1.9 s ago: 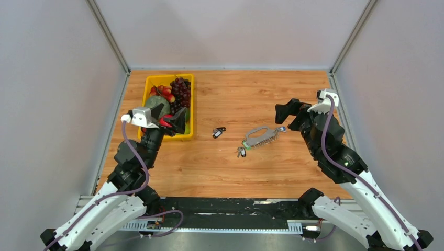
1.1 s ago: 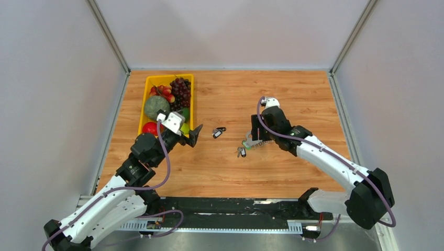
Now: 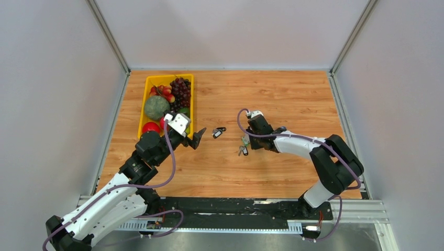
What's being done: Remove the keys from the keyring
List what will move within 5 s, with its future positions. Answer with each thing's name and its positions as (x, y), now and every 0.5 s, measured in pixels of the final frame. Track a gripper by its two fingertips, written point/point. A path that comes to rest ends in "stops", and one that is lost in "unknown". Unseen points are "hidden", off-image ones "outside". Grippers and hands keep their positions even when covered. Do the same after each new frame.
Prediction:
large metal keyring with keys: (262, 137) (255, 135) (243, 126) (230, 120) (224, 124) (218, 128) stops
key with green tag: (243, 144) (246, 139) (234, 129) (222, 127) (214, 132) (212, 134) (211, 134) (212, 134) (213, 134) (215, 133) (218, 132)
robot's left gripper: (187, 113)/(205, 127) (191, 116)/(208, 130) (205, 123)/(217, 141) (212, 131)/(218, 142) (213, 131)/(218, 142) (212, 131)/(217, 141) (211, 130)/(216, 141) stops
robot's right gripper: (253, 144)/(253, 144) (251, 134)/(251, 134) (244, 119)/(244, 119) (233, 118)/(233, 118) (226, 122)/(226, 122) (222, 125)/(222, 125) (220, 126)/(220, 126) (223, 125)/(223, 125) stops

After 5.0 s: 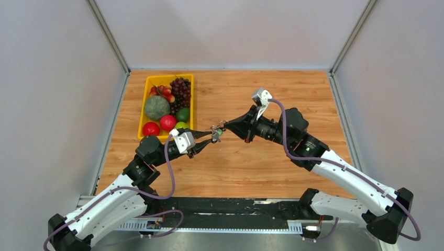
large metal keyring with keys: (219, 129) (219, 129) (219, 129) (219, 130) (218, 130) (218, 130) (220, 131) (219, 150) (216, 154) (222, 152) (224, 137)
key with green tag: (219, 132) (218, 132) (216, 135) (216, 135) (214, 135) (214, 138) (215, 139) (214, 139) (216, 140) (217, 141) (221, 137)
robot's left gripper: (212, 132)/(214, 138) (213, 133)/(216, 142) (213, 132)/(217, 143) (211, 130)/(217, 143) (212, 131)/(217, 145) (215, 138)/(217, 143) (215, 139)/(215, 139) (215, 139)/(215, 139) (215, 140)/(215, 140) (216, 142)/(216, 142) (215, 138)/(217, 145)
robot's right gripper: (225, 124)/(225, 124) (225, 124)/(225, 124) (225, 124)/(225, 124) (224, 125)/(224, 125) (224, 126)/(224, 126) (224, 127)/(224, 127) (227, 125)/(227, 125) (227, 147)/(234, 131) (226, 149)/(232, 132) (218, 148)/(221, 139) (226, 137)/(226, 137)

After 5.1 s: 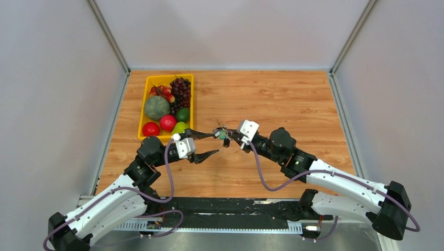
large metal keyring with keys: (224, 132) (224, 126) (220, 128) (217, 131) (214, 135) (217, 140) (218, 162) (221, 167) stops
key with green tag: (223, 136) (224, 134) (223, 139) (220, 142) (215, 143) (215, 140) (214, 144) (216, 152) stops
robot's left gripper: (215, 135)/(219, 149) (212, 131)/(218, 147) (213, 135)/(217, 147) (214, 136)/(218, 148) (215, 140)/(216, 143) (214, 139)/(214, 139) (215, 142)/(215, 142) (218, 152)/(218, 152) stops
robot's right gripper: (227, 132)/(227, 132) (228, 123)/(228, 123) (226, 129)/(226, 129) (221, 134)/(221, 134) (216, 139)/(216, 139) (222, 141)/(222, 139) (231, 149)/(234, 141) (226, 151)/(228, 146) (220, 153)/(222, 148) (218, 156)/(219, 152) (217, 157)/(218, 154)

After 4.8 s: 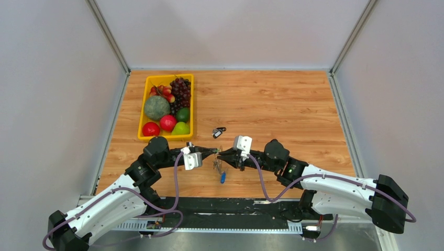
large metal keyring with keys: (220, 165) (218, 166) (219, 163) (220, 160) (217, 165) (214, 162) (216, 165) (216, 161) (214, 154) (209, 148) (206, 154)
key with green tag: (214, 150) (214, 151) (214, 151) (214, 151) (213, 150) (212, 149) (211, 148) (210, 148) (210, 142) (206, 137) (203, 142)
robot's left gripper: (217, 151)/(217, 151) (217, 151)/(217, 151) (217, 150)/(217, 150) (218, 151)/(218, 151) (216, 149)/(216, 149) (215, 148)/(215, 148) (213, 148)/(213, 148) (213, 148)/(213, 148) (213, 142)/(213, 142) (207, 135)/(207, 135) (202, 142)/(202, 142)
robot's right gripper: (217, 157)/(218, 154) (217, 156)/(217, 153) (218, 153)/(218, 153) (220, 147)/(220, 147) (216, 152)/(216, 152) (214, 153)/(214, 153) (215, 155)/(215, 155) (214, 159)/(218, 149) (225, 158)/(227, 150) (220, 156)/(222, 149) (212, 151)/(214, 144)

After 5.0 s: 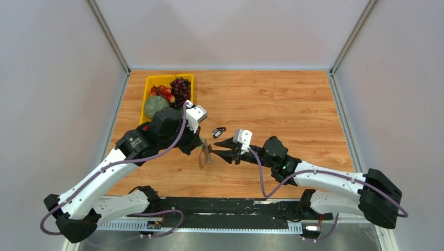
large metal keyring with keys: (205, 155) (205, 155) (205, 157) (203, 157) (209, 159) (207, 157) (209, 161) (206, 159) (207, 158) (215, 166) (218, 165)
key with green tag: (203, 142) (203, 144) (203, 143) (202, 146) (203, 148) (205, 152) (206, 151) (205, 152) (205, 155) (212, 155) (217, 161)
robot's left gripper: (202, 143)/(202, 143) (203, 144)/(203, 144) (203, 144)/(203, 144) (203, 144)/(203, 144) (205, 145)/(205, 145) (207, 148)/(207, 148) (207, 149)/(207, 149) (207, 150)/(207, 150) (207, 154)/(207, 154) (213, 152)/(213, 152) (219, 159)/(219, 159)
robot's right gripper: (212, 150)/(214, 144) (204, 147)/(206, 141) (204, 145)/(204, 144) (204, 145)/(204, 144) (210, 152)/(210, 152) (211, 165)/(212, 158) (211, 155)/(213, 149) (208, 151)/(209, 146) (207, 149)/(207, 149) (217, 155)/(217, 155) (222, 161)/(222, 161)

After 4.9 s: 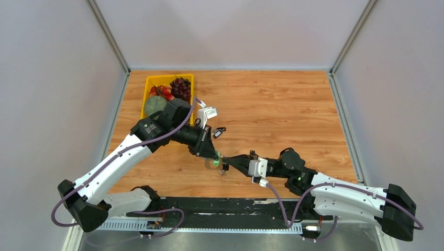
large metal keyring with keys: (216, 165) (225, 168) (215, 167) (222, 168) (221, 165) (220, 166) (219, 164) (224, 165) (241, 162) (262, 158) (257, 149)
key with green tag: (216, 160) (220, 164) (218, 162) (215, 157) (214, 158) (215, 159) (216, 158) (217, 162) (219, 160) (216, 140) (220, 120)
robot's left gripper: (218, 158)/(218, 158) (222, 161)/(222, 161) (220, 160)/(220, 160) (217, 154)/(217, 154) (216, 156)/(216, 156) (217, 157)/(217, 157) (218, 155)/(218, 155) (220, 159)/(220, 159) (220, 159)/(220, 159) (215, 135)/(215, 135) (220, 112)/(220, 112)
robot's right gripper: (222, 160)/(222, 160) (224, 163)/(224, 163) (233, 160)/(234, 158) (225, 164)/(228, 152) (218, 162)/(221, 149) (215, 154)/(217, 148) (222, 151)/(222, 151) (226, 155)/(226, 155) (233, 149)/(233, 149) (257, 140)/(257, 140) (262, 138)/(262, 138)

